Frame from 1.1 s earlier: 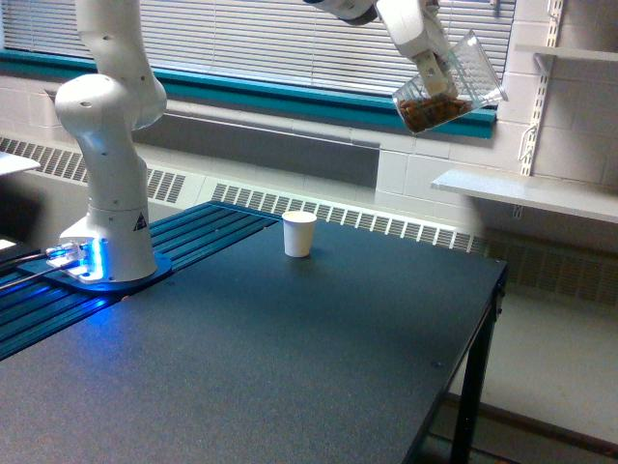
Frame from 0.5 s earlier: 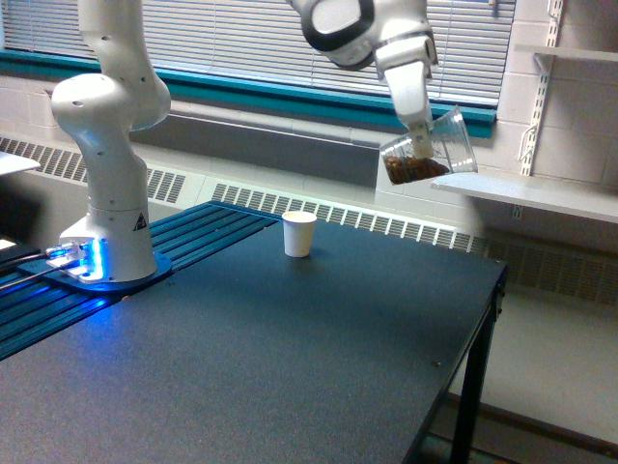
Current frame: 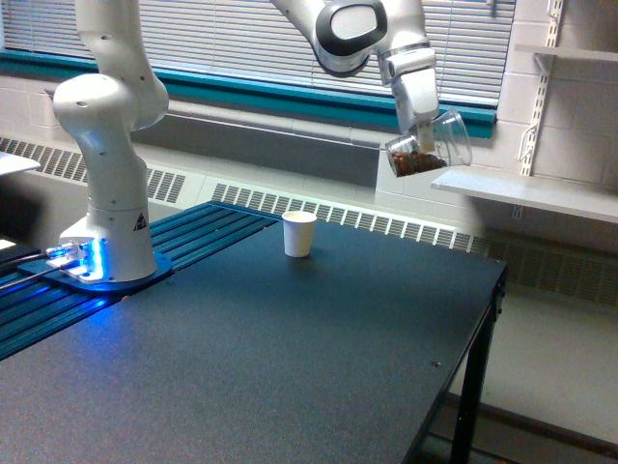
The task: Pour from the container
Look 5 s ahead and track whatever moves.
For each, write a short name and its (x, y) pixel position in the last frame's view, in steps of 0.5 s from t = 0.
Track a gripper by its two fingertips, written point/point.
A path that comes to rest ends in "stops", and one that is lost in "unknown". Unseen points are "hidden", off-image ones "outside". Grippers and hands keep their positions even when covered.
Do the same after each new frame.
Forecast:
clear plastic container: (429, 147) (401, 152) (370, 154) (344, 158) (319, 162) (298, 167) (285, 173) (271, 180) (271, 187) (272, 192) (275, 194)
brown nuts: (415, 163) (389, 168) (360, 168) (335, 172) (310, 175) (289, 179) (275, 185) (262, 190) (265, 197) (269, 202) (274, 206)
gripper: (422, 155)/(421, 155) (397, 160)/(396, 161) (368, 161)/(367, 161) (338, 163)/(337, 164) (317, 165)/(316, 165) (295, 174)/(293, 174) (278, 178)/(278, 178) (271, 185)/(270, 185) (270, 191)/(269, 191) (271, 196)/(270, 196) (272, 198)/(270, 198)

